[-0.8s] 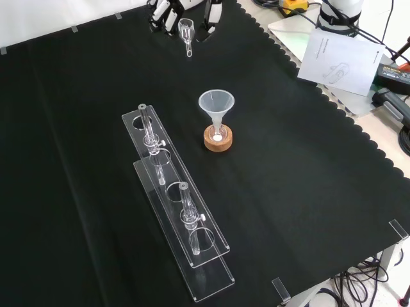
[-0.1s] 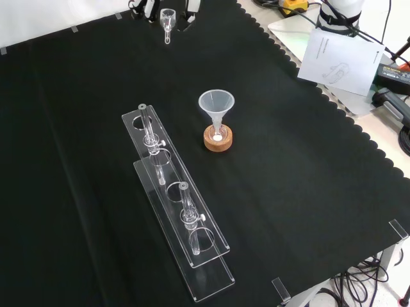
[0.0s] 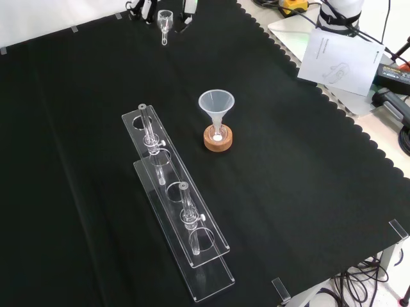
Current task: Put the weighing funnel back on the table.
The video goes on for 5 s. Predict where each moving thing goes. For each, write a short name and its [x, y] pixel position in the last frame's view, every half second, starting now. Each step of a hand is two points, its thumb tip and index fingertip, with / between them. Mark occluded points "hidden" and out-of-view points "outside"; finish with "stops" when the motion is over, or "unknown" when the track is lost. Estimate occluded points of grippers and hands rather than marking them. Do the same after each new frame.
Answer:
clear glass weighing funnel: [165, 25] [149, 37] [141, 64] [140, 87] [140, 98] [140, 107] [140, 112] [139, 112] [138, 113] [141, 118] [138, 117]
five-fingered robot hand: [176, 31]/[156, 26] [161, 44]/[141, 39] [152, 69]/[132, 65] [150, 92]/[131, 88] [150, 102]/[132, 99] [150, 111]/[132, 108] [149, 116]/[131, 113] [148, 115]/[131, 113] [148, 116]/[131, 114] [150, 120]/[131, 118] [150, 114]/[121, 111]

